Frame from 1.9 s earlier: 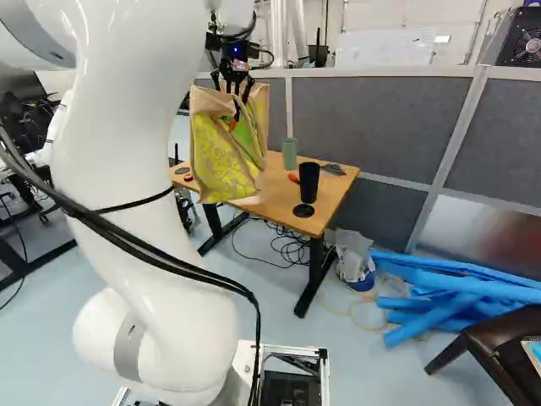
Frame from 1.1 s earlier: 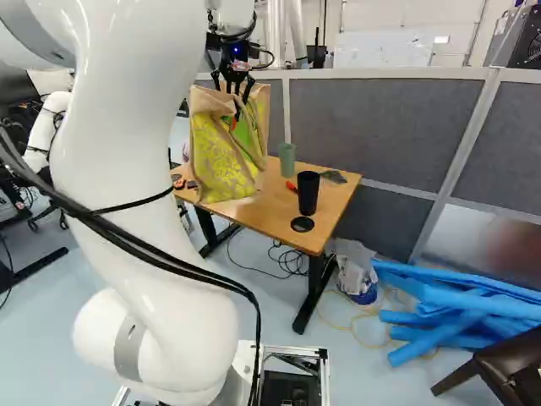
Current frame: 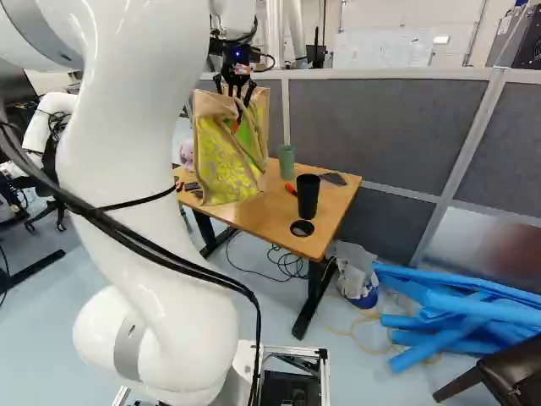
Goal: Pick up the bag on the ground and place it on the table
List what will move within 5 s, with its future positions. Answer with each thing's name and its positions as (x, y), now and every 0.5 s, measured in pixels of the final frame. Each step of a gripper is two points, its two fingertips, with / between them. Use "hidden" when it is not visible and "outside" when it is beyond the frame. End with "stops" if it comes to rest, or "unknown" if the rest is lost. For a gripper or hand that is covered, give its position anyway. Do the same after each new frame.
yellow-green patterned tote bag: (231, 145) (236, 156) (237, 160) (237, 163) (240, 168) (244, 175) stops
robot's right gripper: (234, 133)/(237, 133) (239, 144)/(242, 144) (240, 144)/(243, 144) (237, 146)/(240, 146) (240, 156)/(242, 156) (243, 163)/(245, 163) (244, 165)/(247, 165) (231, 160)/(259, 161) (227, 150)/(261, 150) (224, 141)/(260, 141) (222, 131)/(258, 130)

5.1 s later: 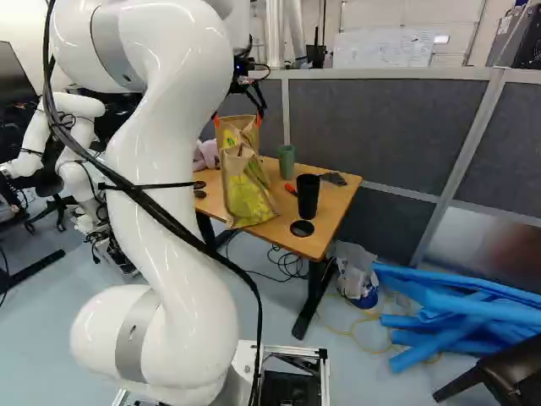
yellow-green patterned tote bag: (246, 174) (246, 174) (246, 173) (248, 168) (252, 162) (256, 155) (260, 148) (265, 142) stops

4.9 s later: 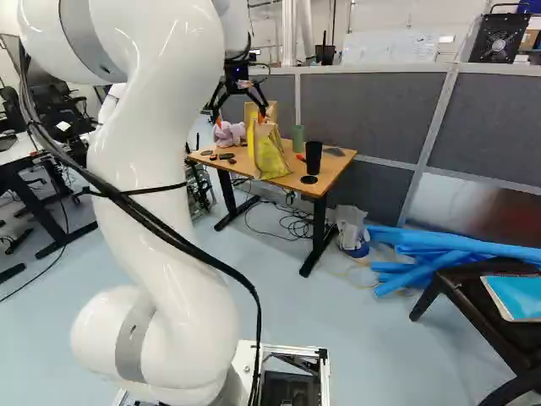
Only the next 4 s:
robot's right gripper: (225, 129)/(261, 126) (229, 135)/(264, 132) (234, 144)/(268, 139) (239, 153)/(272, 149) (241, 163)/(274, 159) (241, 173)/(275, 170) (239, 181)/(274, 179) (236, 187)/(272, 186) (234, 191)/(271, 191)

